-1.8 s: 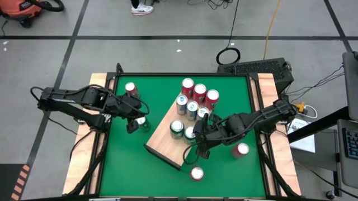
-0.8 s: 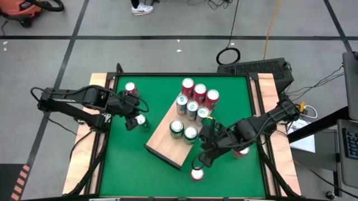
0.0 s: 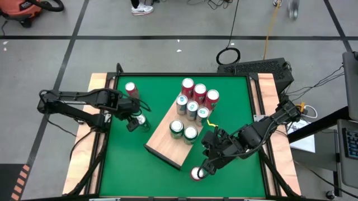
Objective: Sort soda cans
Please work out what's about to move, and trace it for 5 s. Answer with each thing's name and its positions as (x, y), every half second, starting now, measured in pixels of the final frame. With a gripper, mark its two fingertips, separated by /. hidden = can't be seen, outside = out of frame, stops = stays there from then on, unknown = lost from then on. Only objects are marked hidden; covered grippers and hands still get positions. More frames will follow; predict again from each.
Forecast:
green Sprite can: (143, 123) (143, 123) (143, 123) (143, 123) (140, 119) (138, 113) (140, 107) (143, 106) (148, 107) (152, 109) (155, 109)
robot's left gripper: (130, 115)/(136, 124) (135, 112)/(143, 123) (139, 115)/(146, 126) (140, 117)/(146, 126) (136, 116)/(141, 125) (133, 106)/(136, 116) (134, 97)/(133, 110) (139, 95)/(135, 109) (147, 99)/(141, 112) (152, 103)/(145, 115) (158, 104)/(151, 116)
robot's right gripper: (204, 153)/(204, 153) (204, 153)/(204, 153) (204, 154)/(204, 154) (204, 153)/(204, 153) (204, 155)/(204, 155) (196, 150)/(196, 150) (175, 123)/(175, 123) (164, 107)/(168, 98) (157, 109)/(161, 95) (155, 114)/(157, 102) (156, 121)/(156, 108)

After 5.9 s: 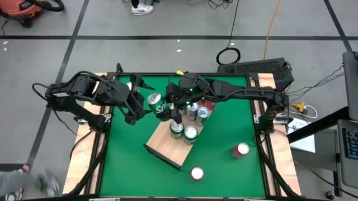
green Sprite can: (159, 107) (162, 98) (162, 98) (161, 97) (161, 96) (161, 95) (161, 95) (161, 95) (161, 95) (154, 95) (147, 99)
robot's left gripper: (155, 89)/(152, 110) (142, 85)/(146, 104) (145, 85)/(150, 101) (151, 83)/(152, 100) (160, 84)/(160, 101) (162, 84)/(162, 102) (162, 85)/(162, 102) (162, 87)/(162, 100) (161, 88)/(161, 100) (155, 88)/(155, 100) (148, 90)/(147, 102)
robot's right gripper: (156, 117)/(157, 106) (159, 107)/(161, 95) (158, 108)/(161, 96) (157, 106)/(159, 94) (155, 104)/(157, 91) (155, 103)/(156, 90) (155, 103)/(156, 90) (155, 103)/(156, 90) (155, 102)/(157, 90) (163, 105)/(167, 90) (175, 106)/(179, 91)

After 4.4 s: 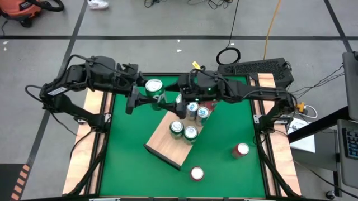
green Sprite can: (156, 94) (147, 97) (147, 107) (151, 112) (156, 118) (159, 122) (161, 123) stops
robot's left gripper: (157, 87)/(157, 99) (149, 89)/(148, 101) (148, 98)/(146, 109) (152, 105)/(149, 117) (158, 110)/(155, 122) (161, 115)/(158, 127) (164, 118)/(160, 129) (166, 118)/(162, 130) (166, 116)/(162, 130) (165, 114)/(161, 129) (155, 114)/(153, 128)
robot's right gripper: (159, 104)/(163, 89) (174, 106)/(178, 91) (176, 107)/(180, 91) (177, 108)/(180, 93) (177, 113)/(180, 98) (177, 113)/(180, 98) (177, 113)/(180, 98) (177, 113)/(180, 98) (177, 113)/(180, 98) (176, 112)/(180, 98) (178, 117)/(182, 104)

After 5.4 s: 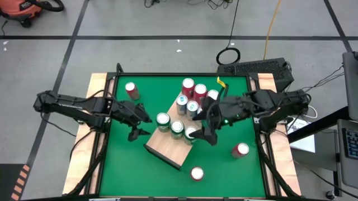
robot's left gripper: (152, 123)/(150, 134) (153, 125)/(152, 131) (156, 125)/(155, 126) (157, 124)/(157, 125) (152, 117)/(152, 118) (148, 108)/(149, 109) (148, 109)/(149, 110) (148, 109)/(149, 110) (148, 109)/(149, 110) (148, 110)/(148, 111) (145, 109)/(145, 110)
robot's right gripper: (189, 135)/(192, 120) (200, 148)/(203, 138) (206, 149)/(208, 143) (206, 148)/(208, 143) (209, 146)/(212, 141) (203, 147)/(206, 142) (199, 142)/(202, 137) (197, 141)/(200, 136) (195, 139)/(198, 134) (199, 143)/(202, 137) (207, 145)/(210, 140)

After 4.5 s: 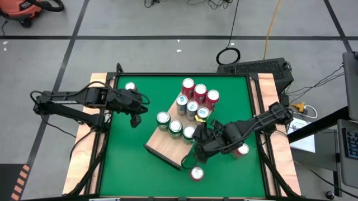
slim red can: (132, 91) (132, 91) hidden (132, 91) (132, 91) (132, 91) (132, 91) (133, 89) (136, 82) (140, 79) (149, 84)
robot's left gripper: (148, 110)/(148, 111) (145, 109)/(145, 110) (137, 98)/(142, 102) (127, 87)/(138, 92) (124, 82)/(135, 87) (126, 83)/(137, 88) (126, 85)/(137, 91) (128, 90)/(135, 94) (129, 85)/(137, 85) (132, 82)/(134, 77) (144, 86)/(142, 81)
robot's right gripper: (199, 143)/(202, 137) (207, 145)/(210, 140) (211, 131)/(214, 126) (217, 125)/(219, 119) (216, 119)/(220, 115) (215, 119)/(219, 115) (214, 119)/(218, 115) (212, 119)/(216, 115) (195, 114)/(199, 110) (182, 110)/(186, 102) (170, 110)/(176, 92)

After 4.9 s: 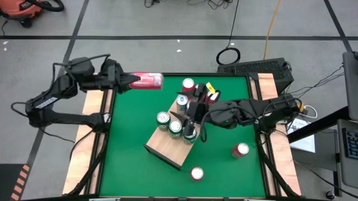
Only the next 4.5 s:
slim red can: (145, 81) (162, 96) (164, 100) (165, 101) (165, 102) (166, 102) (164, 101) (162, 100) (157, 102) (151, 105)
robot's left gripper: (141, 83)/(140, 78) (156, 96)/(155, 93) (159, 100)/(157, 97) (160, 102)/(158, 99) (160, 102)/(158, 99) (160, 91)/(156, 91) (143, 67)/(137, 80) (134, 73)/(127, 95) (137, 81)/(133, 106) (145, 91)/(139, 114)
robot's right gripper: (171, 111)/(177, 94) (167, 108)/(173, 88) (168, 110)/(173, 91) (167, 111)/(171, 92) (166, 110)/(170, 94) (167, 111)/(172, 95) (169, 106)/(175, 98) (165, 101)/(170, 100) (158, 100)/(161, 100) (151, 106)/(154, 106)

